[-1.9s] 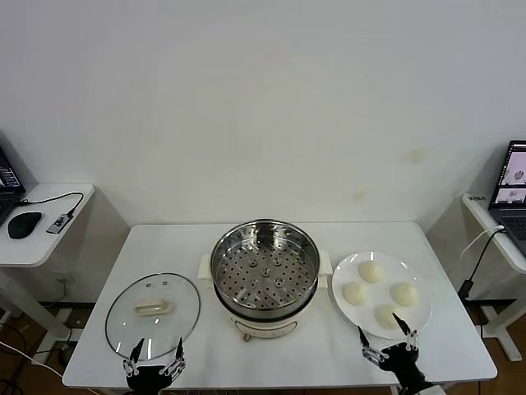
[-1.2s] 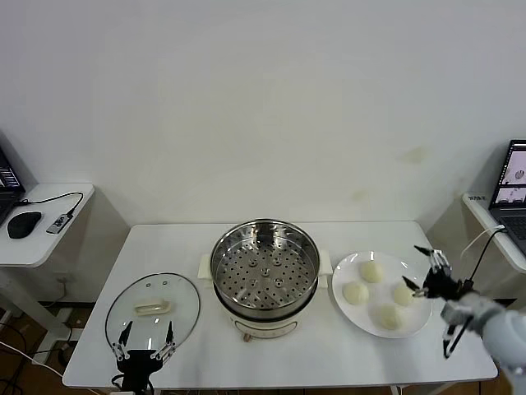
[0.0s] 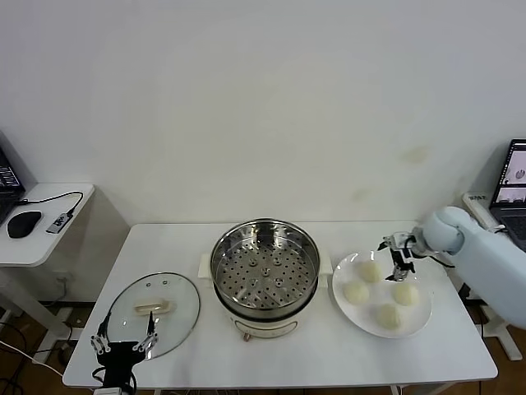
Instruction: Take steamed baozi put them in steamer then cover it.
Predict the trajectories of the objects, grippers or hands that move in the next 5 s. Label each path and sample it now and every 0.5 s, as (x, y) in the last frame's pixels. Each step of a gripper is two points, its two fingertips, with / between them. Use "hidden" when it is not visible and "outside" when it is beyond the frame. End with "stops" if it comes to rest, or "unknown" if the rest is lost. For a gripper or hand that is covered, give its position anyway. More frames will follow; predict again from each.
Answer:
white baozi: (372, 272) (372, 272) (372, 271) (373, 265) (366, 245) (318, 225) (276, 232) (263, 241) (261, 244) stops
robot's left gripper: (110, 312)/(151, 311) (105, 310)/(147, 308) (103, 309)/(145, 307) (101, 308)/(143, 306) (116, 316)/(154, 313) (124, 316)/(162, 312) (123, 312)/(162, 308) (124, 308)/(162, 305) (124, 305)/(163, 302) (123, 298)/(163, 296) (127, 298)/(166, 297)
robot's right gripper: (378, 253)/(385, 281) (375, 260)/(381, 286) (374, 261)/(378, 282) (375, 257)/(380, 275) (363, 216)/(367, 236) (302, 206)/(312, 227) (261, 230)/(278, 245) (253, 238)/(273, 246) (251, 234)/(279, 243) (279, 208)/(303, 230) (347, 230)/(361, 261)

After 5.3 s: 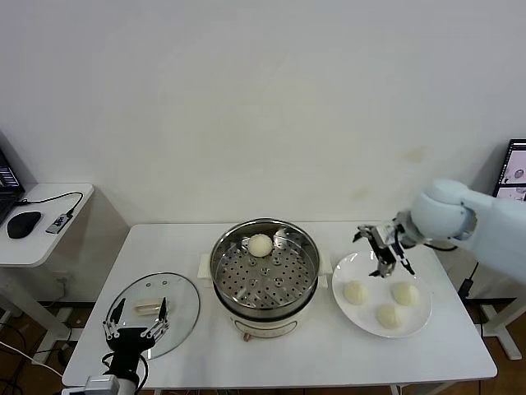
white baozi: (356, 293) (356, 293) (356, 293) (356, 293) (352, 283) (342, 258) (331, 234) (306, 234) (270, 252) (234, 270) (234, 272)
robot's left gripper: (125, 298)/(165, 297) (122, 299)/(162, 298) (121, 299)/(161, 298) (120, 300)/(160, 298) (122, 298)/(162, 297) (124, 296)/(164, 295) (127, 294)/(167, 294) (122, 292)/(162, 292) stops
robot's right gripper: (362, 251)/(375, 282) (368, 269)/(380, 298) (360, 278)/(370, 306) (357, 281)/(365, 305) (357, 285)/(362, 301) (368, 263)/(372, 279) (340, 218)/(343, 236) (274, 225)/(276, 244) (244, 250)/(245, 269) (239, 255)/(241, 281) (269, 233)/(273, 264)

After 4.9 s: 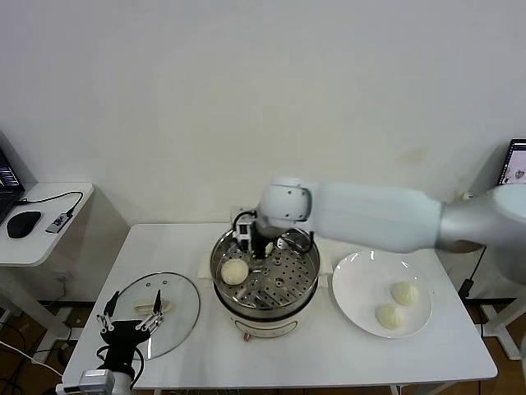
white baozi: (390, 316) (390, 316) (390, 316) (390, 316) (390, 316) (390, 315) (390, 298) (374, 259) (330, 238) (286, 260) (270, 278)
robot's left gripper: (120, 290)/(160, 289) (122, 290)/(162, 289) (121, 294)/(161, 293) (119, 298)/(160, 297) (117, 298)/(158, 297) (118, 297)/(159, 296) (118, 295)/(159, 294) (120, 293)/(161, 293) (116, 295)/(157, 293) (113, 295)/(155, 293) (111, 297)/(152, 294)
robot's right gripper: (257, 237)/(260, 269) (331, 235)/(342, 268) (391, 265)/(403, 298) (397, 292)/(409, 325) (391, 299)/(401, 329) (391, 305)/(398, 327) (392, 292)/(398, 312) (374, 237)/(379, 258) (317, 225)/(327, 246) (273, 256)/(289, 273) (261, 273)/(280, 284)

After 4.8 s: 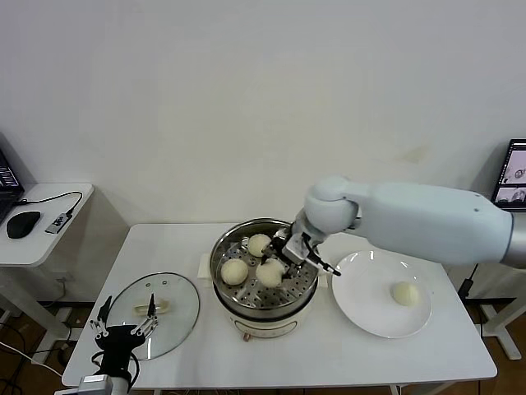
white baozi: (270, 273) (270, 285) (270, 290) stops
white baozi: (405, 294) (405, 294) (405, 294) (405, 294) (405, 294) (405, 294) (405, 294) (405, 294) (406, 290) (390, 260) (330, 232)
robot's right gripper: (263, 267)/(281, 281) (262, 283)/(283, 292) (258, 266)/(289, 281) (300, 224)/(319, 254) (369, 232)/(380, 263) (401, 258)/(410, 287) (406, 276)/(415, 305) (404, 281)/(411, 305) (407, 284)/(411, 299) (392, 251)/(396, 268) (326, 217)/(329, 235)

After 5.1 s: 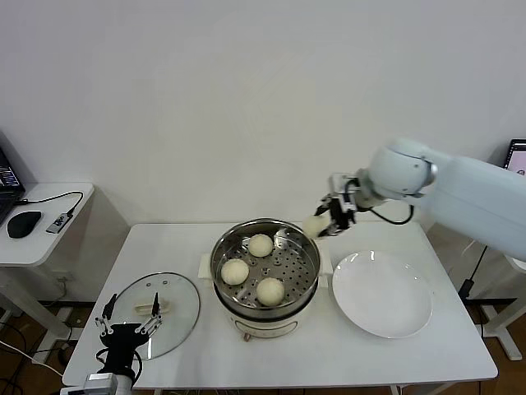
white baozi: (316, 226) (298, 249) (291, 259) stops
robot's left gripper: (117, 293)/(158, 292) (117, 293)/(157, 291) (116, 293)/(156, 292) (116, 292)/(156, 291) (118, 292)/(158, 291) (124, 298)/(163, 296) (113, 294)/(149, 305) (129, 306)/(144, 325) (148, 297)/(154, 316) (147, 281)/(151, 300) (146, 275)/(149, 293)
robot's right gripper: (314, 219)/(316, 238) (295, 245)/(297, 263) (294, 251)/(296, 271) (293, 235)/(295, 266) (302, 211)/(293, 244) (327, 195)/(301, 220) (417, 238)/(381, 246) (477, 274)/(435, 273) (494, 296)/(451, 291) (497, 303)/(453, 297) (492, 305)/(448, 300)

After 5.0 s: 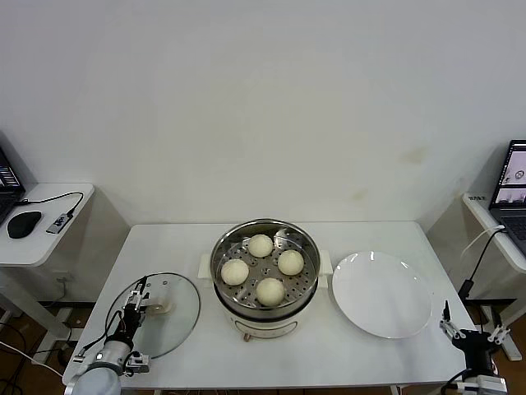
glass lid with cream handle: (153, 316) (149, 315) (131, 311) (159, 290) (187, 268) (215, 251) (244, 253) (263, 256) (265, 260) stops
robot's left gripper: (146, 275)/(149, 293) (146, 282)/(147, 289) (131, 279)/(131, 281) (103, 245)/(104, 247) (156, 224)/(158, 227) (212, 213)/(213, 215) (250, 215)/(250, 218) (262, 218)/(262, 220) (263, 222)/(264, 224) (264, 227)/(264, 229) (264, 227)/(265, 233)
robot's right gripper: (492, 305)/(448, 300) (484, 304)/(442, 301) (474, 300)/(432, 298) (464, 295)/(423, 296) (451, 293)/(412, 295) (444, 294)/(406, 297) (444, 297)/(406, 300) stops

